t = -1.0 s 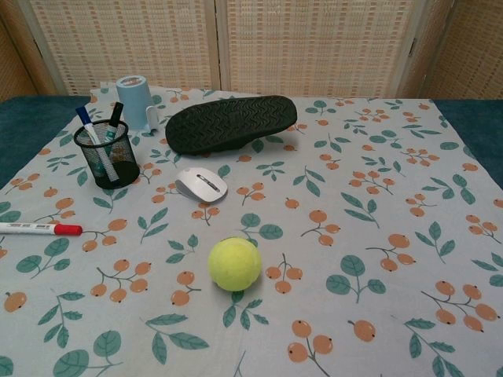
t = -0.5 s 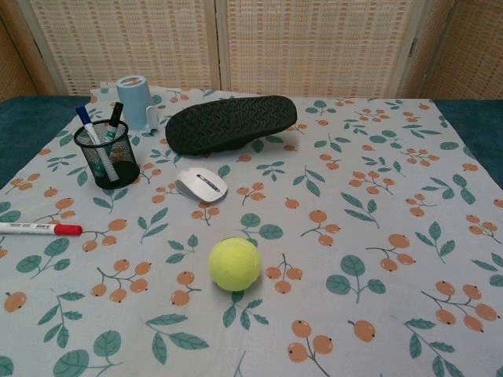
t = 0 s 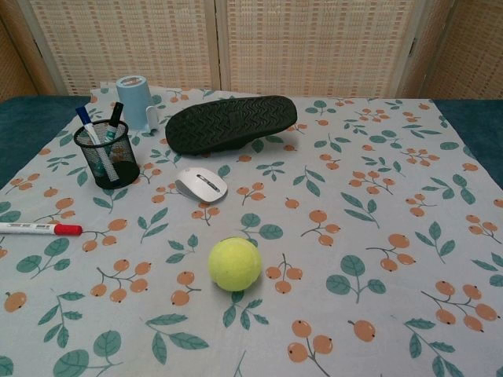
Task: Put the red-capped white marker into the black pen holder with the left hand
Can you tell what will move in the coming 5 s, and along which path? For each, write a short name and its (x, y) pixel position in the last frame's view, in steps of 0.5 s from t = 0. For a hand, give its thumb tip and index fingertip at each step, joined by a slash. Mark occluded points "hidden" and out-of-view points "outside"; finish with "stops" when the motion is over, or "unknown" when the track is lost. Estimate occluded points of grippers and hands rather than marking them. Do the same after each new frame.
red-capped white marker: (38, 229) (38, 229) (38, 229) (34, 234) (22, 231) (9, 155) (33, 62) (92, 67) (108, 111) (111, 148) (111, 148)
five-fingered robot hand: outside outside (19, 242)/(41, 200) (41, 251)/(52, 227) (38, 238)/(41, 224) (33, 222)/(37, 210) outside (86, 44)/(90, 27) (94, 63)/(109, 50) (51, 53)/(68, 39) (0, 31)/(0, 12)

